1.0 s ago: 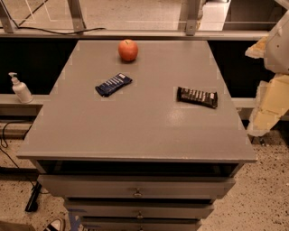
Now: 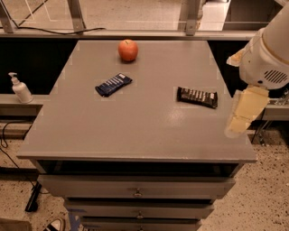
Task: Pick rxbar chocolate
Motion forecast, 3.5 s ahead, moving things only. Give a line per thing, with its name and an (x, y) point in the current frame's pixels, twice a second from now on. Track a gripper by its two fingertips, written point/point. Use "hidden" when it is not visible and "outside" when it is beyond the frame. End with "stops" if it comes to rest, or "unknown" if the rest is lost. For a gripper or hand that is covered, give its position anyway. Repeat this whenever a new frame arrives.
black chocolate RXBAR: (197, 97) (197, 97) (197, 97) (197, 98) (197, 98) (196, 100) (190, 93) (184, 86)
robot gripper: (231, 134)/(228, 62) (216, 130)/(216, 72) (202, 125)/(205, 81) (191, 119)/(196, 89) (190, 113)/(194, 92) (192, 108)/(195, 94) (187, 99)/(190, 88) (182, 92)/(185, 81)

